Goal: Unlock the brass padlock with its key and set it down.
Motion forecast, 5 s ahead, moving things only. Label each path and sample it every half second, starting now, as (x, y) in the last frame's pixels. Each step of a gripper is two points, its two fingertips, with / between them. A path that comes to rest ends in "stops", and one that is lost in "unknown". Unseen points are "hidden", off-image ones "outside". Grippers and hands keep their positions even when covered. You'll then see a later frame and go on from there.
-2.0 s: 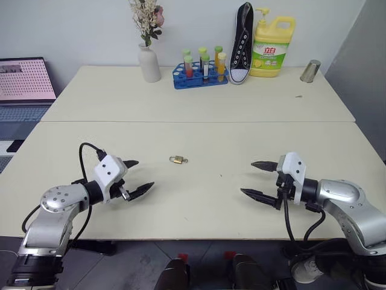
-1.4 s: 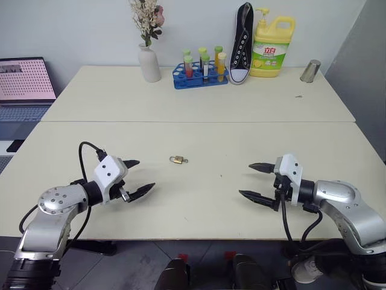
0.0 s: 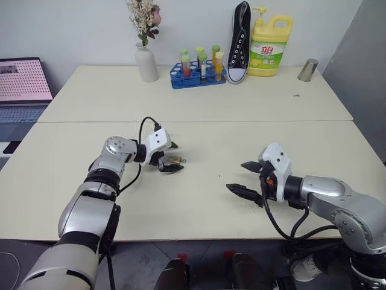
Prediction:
brass padlock: (177, 159) (175, 161) (176, 167) (196, 167) (209, 164) stops
small metal key: (185, 161) (183, 162) (184, 167) (205, 167) (219, 165) stops
left gripper: (179, 147)/(185, 167) (178, 157)/(181, 166) (180, 164)/(181, 171) (201, 162)/(200, 172) (215, 158)/(213, 169) (218, 161)/(215, 172) (217, 159)/(215, 170) stops
right gripper: (240, 165)/(226, 185) (242, 164)/(227, 183) (243, 161)/(228, 183) (240, 156)/(226, 179) (228, 157)/(214, 176) (225, 157)/(212, 176) (221, 165)/(220, 167) (220, 164)/(219, 166) (217, 164)/(215, 166) (218, 168)/(213, 172) (225, 170)/(217, 179)

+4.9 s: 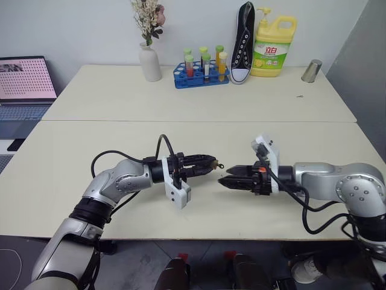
left gripper: (216, 158)/(213, 169) (217, 158)/(214, 169) (218, 158)/(215, 169) (218, 157)/(214, 168) (217, 156)/(213, 168) (217, 157)/(213, 169) (217, 157)/(215, 168) (214, 154)/(213, 179) (201, 149)/(204, 160) (206, 155)/(206, 158) (210, 156)/(210, 159)
right gripper: (226, 171)/(218, 180) (223, 165)/(215, 174) (220, 158)/(213, 167) (217, 161)/(214, 167) (217, 161)/(213, 166) (216, 158)/(211, 167) (215, 159)/(213, 165) (214, 159)/(212, 164) (219, 159)/(218, 165) stops

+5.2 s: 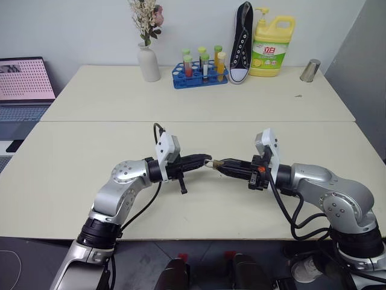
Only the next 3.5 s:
brass padlock: (214, 164) (213, 165) (214, 166) (215, 167) (216, 169) (214, 175) (215, 178) (214, 178)
small metal key: (223, 165) (223, 166) (223, 167) (224, 169) (224, 172) (222, 178) (222, 181) (222, 181)
left gripper: (212, 156)/(211, 159) (211, 165)/(211, 167) (212, 168)/(212, 170) (208, 169)/(208, 171) (192, 178)/(192, 186) (189, 172)/(189, 206) (187, 168)/(191, 200) (181, 167)/(188, 196)
right gripper: (218, 161)/(216, 167) (218, 162)/(216, 168) (218, 163)/(215, 169) (219, 165)/(216, 170) (220, 168)/(218, 174) (217, 175)/(215, 178) (222, 177)/(219, 184) (245, 173)/(238, 198)

